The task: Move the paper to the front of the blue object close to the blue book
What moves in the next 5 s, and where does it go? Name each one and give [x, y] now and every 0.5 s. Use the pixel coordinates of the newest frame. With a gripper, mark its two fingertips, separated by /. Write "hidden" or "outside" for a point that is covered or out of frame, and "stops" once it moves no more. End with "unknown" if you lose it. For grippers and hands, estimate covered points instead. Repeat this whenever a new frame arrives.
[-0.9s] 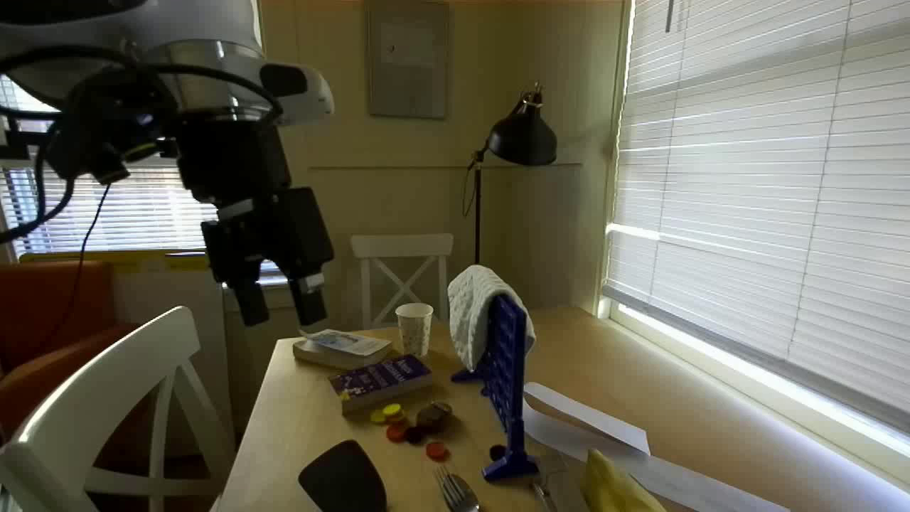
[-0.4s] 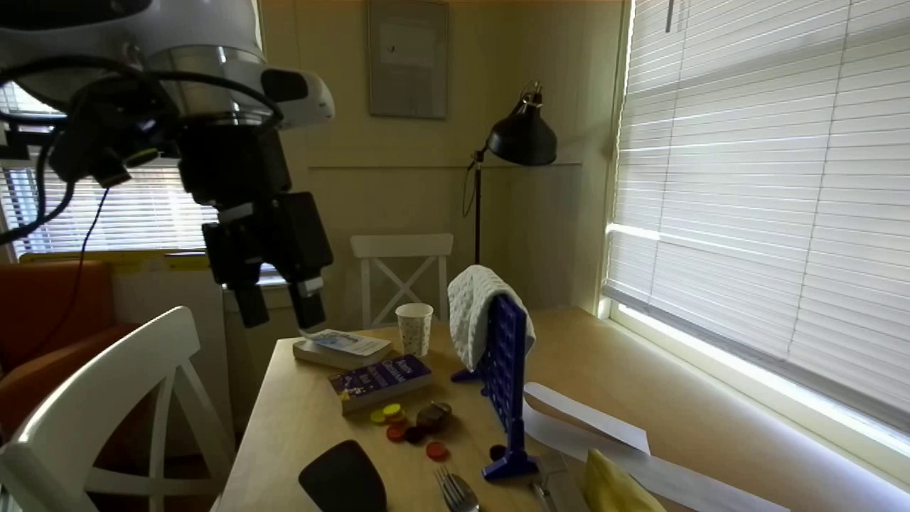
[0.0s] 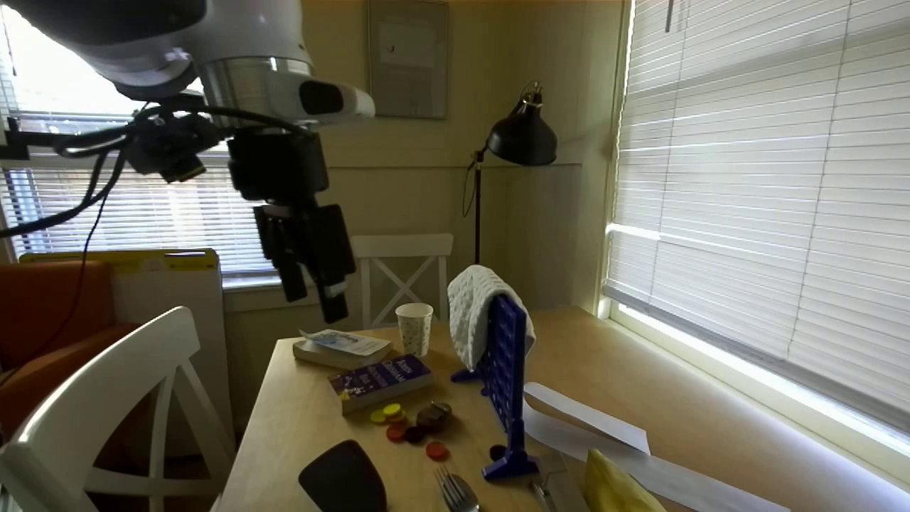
gripper: [339, 317]/[302, 300] [433, 277]/[406, 248] [535, 282]/[519, 240] [593, 354]/[587, 302] [593, 358]/[588, 305] [589, 405]/[587, 349] [587, 424]/[589, 370] [583, 441]/[586, 389] [579, 432]/[582, 404] [590, 413]/[590, 412] [632, 376]/[632, 375]

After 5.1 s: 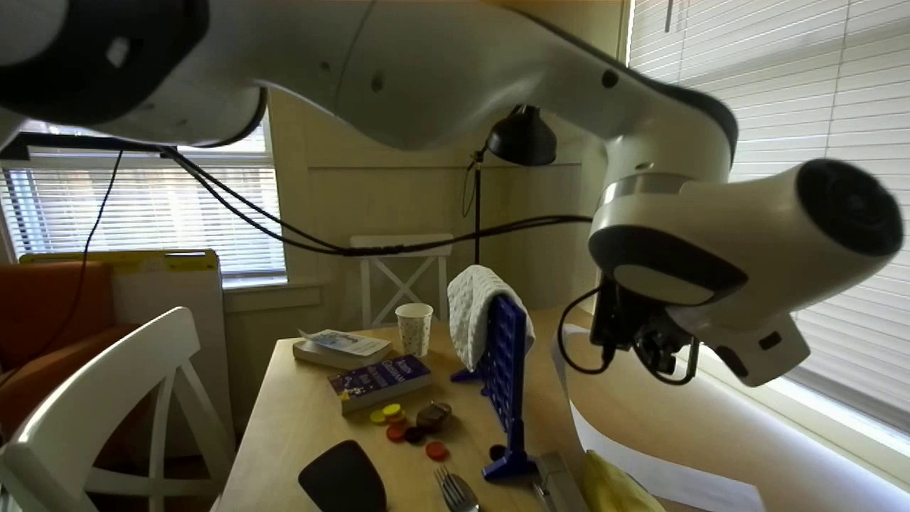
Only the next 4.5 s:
long white paper strip: [620, 442] [564, 354] [494, 338] [415, 359] [337, 380] [353, 413] [368, 442] [375, 448] [383, 455] [387, 458]
gripper: [638, 347]/[639, 347] [617, 213]/[617, 212] [522, 143]/[522, 142] [391, 167]/[391, 167] [333, 235]/[332, 234] [306, 283]/[305, 283] [364, 288]/[364, 288] [420, 306]/[420, 306] [424, 337]/[424, 336] [407, 332]/[393, 311]

